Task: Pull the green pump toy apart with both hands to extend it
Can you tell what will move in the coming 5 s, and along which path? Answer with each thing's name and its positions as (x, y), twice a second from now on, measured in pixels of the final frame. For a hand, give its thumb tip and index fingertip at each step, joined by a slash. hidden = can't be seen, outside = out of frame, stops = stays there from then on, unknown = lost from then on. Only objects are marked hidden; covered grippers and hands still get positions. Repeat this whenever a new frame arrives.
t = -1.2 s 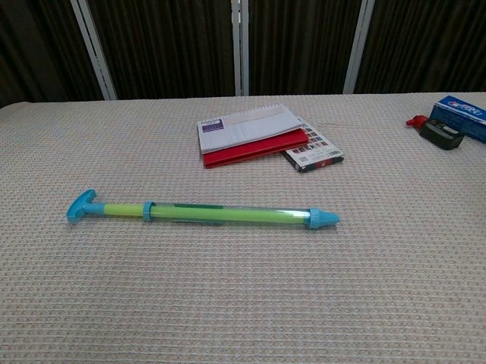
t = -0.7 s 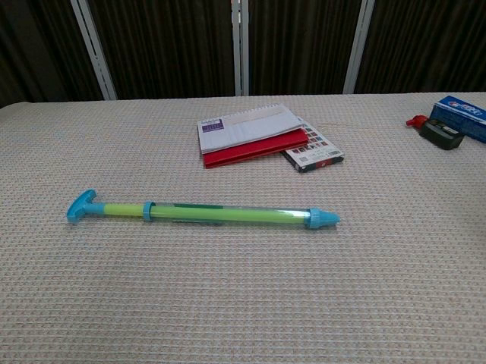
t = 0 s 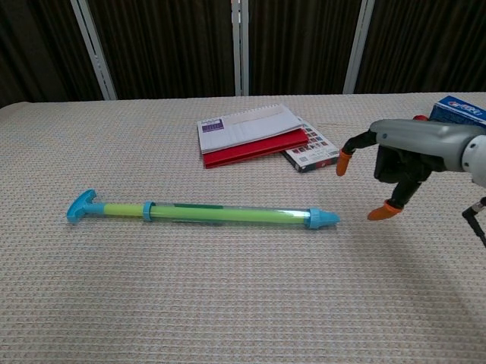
green and blue pump toy: (202, 213) (202, 213) (202, 213) (202, 213) (204, 215) (210, 217) (211, 217) (213, 217) (214, 217) (215, 216) (216, 210)
left robot hand: outside outside outside outside outside (34, 212)/(63, 157) (88, 221)/(105, 197) (103, 226)/(115, 208) (110, 226)/(118, 211) (111, 229)/(118, 214) (106, 223)/(111, 209)
right robot hand: (369, 218)/(339, 174) (318, 224)/(302, 193) (303, 229)/(291, 202) (295, 228)/(286, 207) (298, 225)/(291, 208) (306, 223)/(298, 207) (307, 223)/(299, 207) (309, 223)/(301, 207) (309, 223)/(302, 208) (311, 222)/(303, 206) (317, 215)/(311, 200)

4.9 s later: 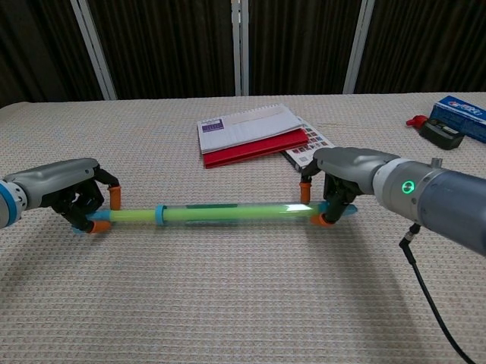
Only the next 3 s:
green and blue pump toy: (215, 213) (218, 197) (227, 184) (240, 176) (252, 172) (242, 185) (234, 195)
left robot hand: (109, 225)/(115, 211) (93, 215)/(96, 200) (77, 206)/(79, 193) (65, 203)/(66, 190) (62, 203)/(62, 189) (54, 210)/(69, 170) outside
right robot hand: (311, 219)/(305, 204) (342, 198)/(336, 183) (371, 180)/(366, 167) (403, 166)/(396, 154) (429, 160)/(422, 148) (442, 170)/(425, 120) outside

